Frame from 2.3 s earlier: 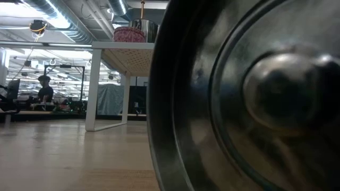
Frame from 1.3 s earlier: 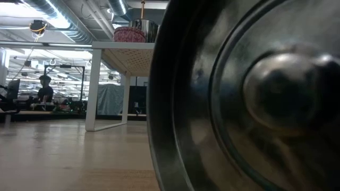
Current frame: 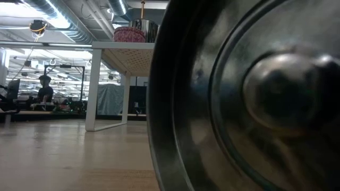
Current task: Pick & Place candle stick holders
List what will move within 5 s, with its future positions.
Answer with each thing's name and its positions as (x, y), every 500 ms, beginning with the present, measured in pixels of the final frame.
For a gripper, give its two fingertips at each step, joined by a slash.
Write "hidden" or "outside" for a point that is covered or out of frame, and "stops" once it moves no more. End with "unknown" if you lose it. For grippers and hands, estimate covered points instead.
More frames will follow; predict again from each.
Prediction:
steel canister with orange label: (266, 94) (266, 94) (266, 94) (266, 94) (266, 94) (269, 92) (265, 88) (265, 89) (268, 100) (267, 101) (242, 88)

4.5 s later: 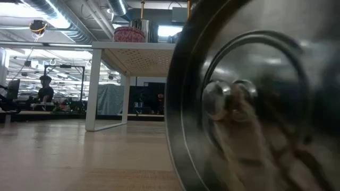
steel canister with orange label: (267, 101) (242, 88) (205, 4) hidden hidden hidden (255, 0) (236, 4) (222, 7) hidden hidden

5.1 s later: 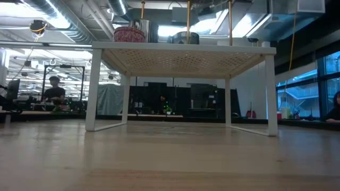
steel canister with orange label: hidden hidden hidden hidden hidden hidden hidden hidden hidden (199, 9) (202, 15)

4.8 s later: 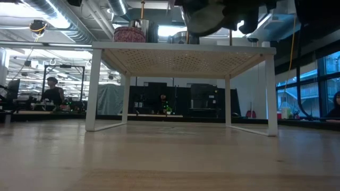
steel canister with orange label: (201, 14) (203, 18) (204, 22) (205, 22) (205, 23) (205, 25) (207, 27) (208, 26) (208, 22) stops
right gripper: (178, 4)/(222, 11) (181, 12)/(224, 17) (183, 20)/(225, 22) (183, 20)/(225, 23) (183, 21)/(226, 24) (184, 25)/(227, 28) (188, 30)/(229, 31) (189, 31)/(230, 32) (183, 31)/(230, 32) stops

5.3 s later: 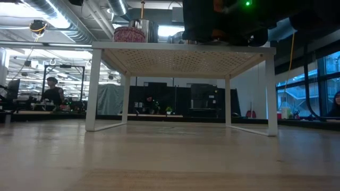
right gripper: (185, 35)/(231, 36) (185, 33)/(231, 34) (186, 31)/(231, 32) (186, 29)/(232, 30) (186, 26)/(232, 27) (184, 16)/(231, 18) (181, 7)/(230, 10) (180, 3)/(232, 6) (180, 3)/(234, 5) outside outside

